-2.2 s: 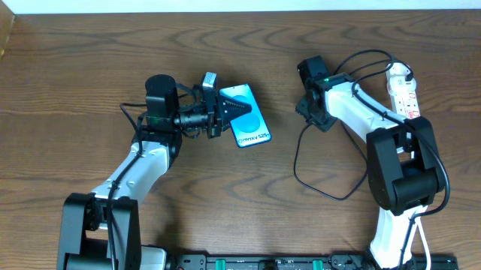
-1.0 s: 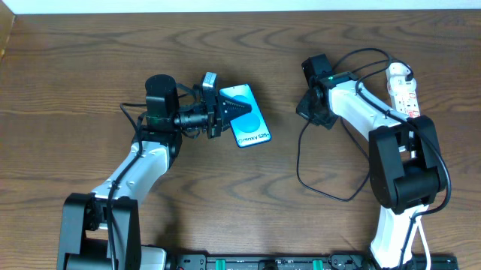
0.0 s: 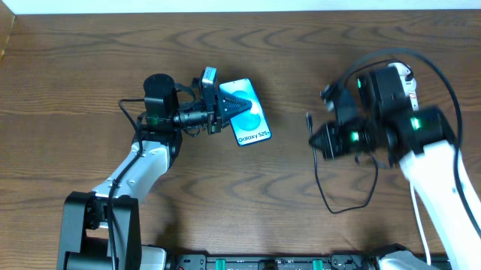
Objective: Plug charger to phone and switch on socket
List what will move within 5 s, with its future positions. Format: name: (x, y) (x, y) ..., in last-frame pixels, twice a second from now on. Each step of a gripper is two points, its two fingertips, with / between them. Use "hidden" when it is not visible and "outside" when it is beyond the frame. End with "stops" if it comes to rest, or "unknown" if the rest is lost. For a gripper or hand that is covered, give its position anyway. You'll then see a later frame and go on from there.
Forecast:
black charging cable: (353, 138) (346, 148) (344, 148) (343, 146) stops
right gripper: (310, 140)/(313, 143) (282, 175)/(286, 176) (271, 173)/(275, 173) (266, 169)/(270, 170) (265, 169)/(269, 170) (265, 169)/(268, 170) (265, 169)/(268, 170) (262, 165)/(266, 166) (260, 161)/(264, 161) (259, 156)/(263, 156) (259, 152)/(262, 152)

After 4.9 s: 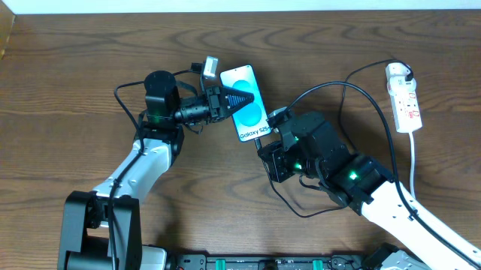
blue-screen smartphone: (246, 103) (255, 112) (257, 118) (261, 118) (270, 101) (279, 98) (285, 114) (287, 118) (288, 121) (289, 124) (292, 124)
black charging cable: (340, 144) (343, 148) (345, 150) (346, 150) (348, 144) (349, 143) (350, 148) stops
left gripper: (254, 97)/(252, 101) (262, 106)/(260, 110) (265, 113)/(263, 116) (270, 113)/(267, 116) (277, 96)/(275, 100) (286, 94)/(281, 98) (291, 111)/(285, 114) (293, 114)/(287, 117) (296, 117)/(289, 119) (298, 117)/(290, 120) (301, 112)/(289, 115)
right gripper: (258, 152)/(262, 152) (261, 154)/(268, 151) (275, 153)/(282, 151) (288, 140)/(294, 144) (309, 136)/(342, 133) (325, 134)/(378, 126) (328, 133)/(381, 126) (327, 132)/(379, 126) (325, 132)/(378, 127) (325, 133)/(377, 127) (325, 136)/(375, 129)

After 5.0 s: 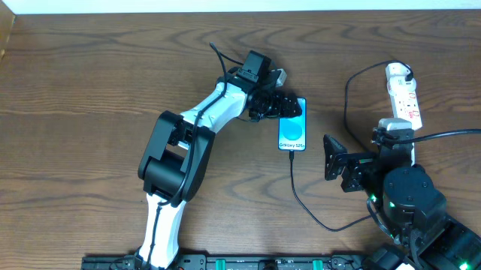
left gripper: (301, 112)/(289, 115) (228, 92)/(221, 96) (157, 113)/(159, 147) (147, 193)/(151, 217) (142, 232)/(147, 250) outside outside outside outside outside outside
right gripper: (325, 136)/(375, 129) (335, 144)/(367, 135) (344, 114)/(365, 103) (390, 122)/(398, 117) (418, 104)/(421, 101) (415, 85)/(417, 82) (408, 81)/(410, 79) (407, 80)/(409, 78) (405, 81)/(407, 79) (409, 75)/(411, 72) (405, 79)/(407, 76)

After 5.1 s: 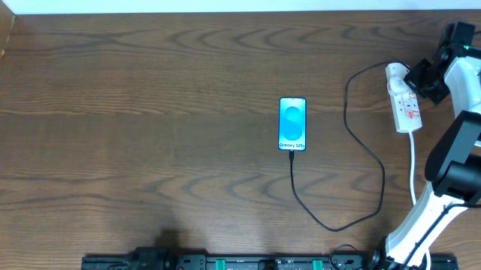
right gripper: (404, 80)/(406, 78) (400, 83)/(402, 80) (396, 85)/(398, 82) (393, 87)/(395, 84) outside outside outside outside outside outside outside

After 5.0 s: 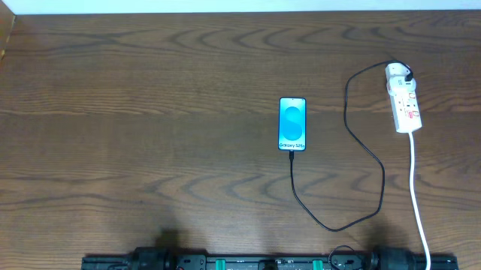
right gripper: outside outside outside outside (378, 155)/(383, 155) (378, 157)/(383, 158) (383, 155)/(388, 156) (382, 149)/(403, 158) (378, 147)/(409, 160) (375, 147)/(406, 159) (372, 146)/(404, 158)

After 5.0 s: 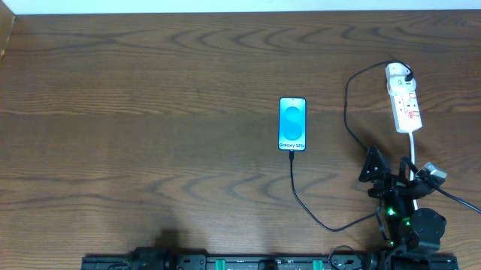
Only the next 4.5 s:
left gripper: outside outside outside outside outside outside outside outside (97, 231)/(152, 228) (110, 196)/(161, 193)
right gripper: (372, 146)/(404, 158) (373, 146)/(404, 158) (356, 149)/(389, 155) (357, 149)/(394, 154) (357, 150)/(398, 153) (357, 151)/(400, 152) stops

